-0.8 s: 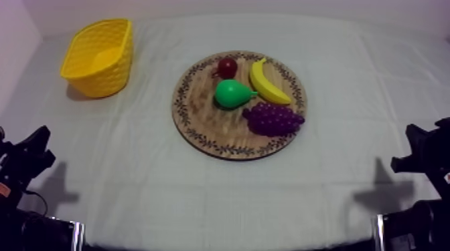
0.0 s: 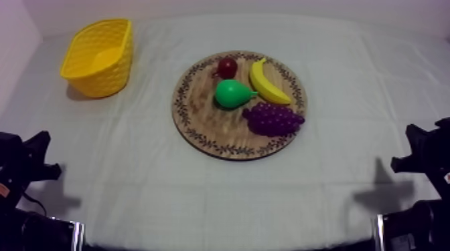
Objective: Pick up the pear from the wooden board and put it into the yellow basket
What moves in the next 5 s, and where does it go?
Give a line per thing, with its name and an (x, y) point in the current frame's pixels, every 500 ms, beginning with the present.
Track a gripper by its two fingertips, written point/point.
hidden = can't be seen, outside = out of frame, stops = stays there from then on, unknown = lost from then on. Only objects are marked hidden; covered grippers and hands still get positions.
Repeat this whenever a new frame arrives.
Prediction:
green toy pear: (233, 94) (233, 94) (233, 94) (233, 94) (233, 94) (233, 94) (233, 94) (233, 94) (233, 94) (191, 49) (140, 8)
robot's left gripper: (48, 137)/(48, 137) (30, 88)/(30, 88) outside (187, 42)/(187, 42) (184, 62)/(203, 83) (182, 63)/(214, 103) (200, 67)/(228, 104) (214, 78)/(237, 111) (220, 91)/(237, 113) (200, 74)/(221, 96) (112, 10)/(139, 25)

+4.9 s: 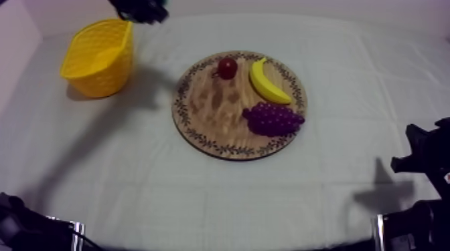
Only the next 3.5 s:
green toy pear: (148, 4) (108, 24) (89, 46) (98, 62) stops
robot's left gripper: (132, 17)/(159, 34) (73, 24)/(98, 31) (84, 56)/(106, 62) (81, 57)/(109, 65) (90, 53)/(93, 54) (64, 73)/(64, 73) (52, 140)/(52, 140) (48, 132)/(48, 132)

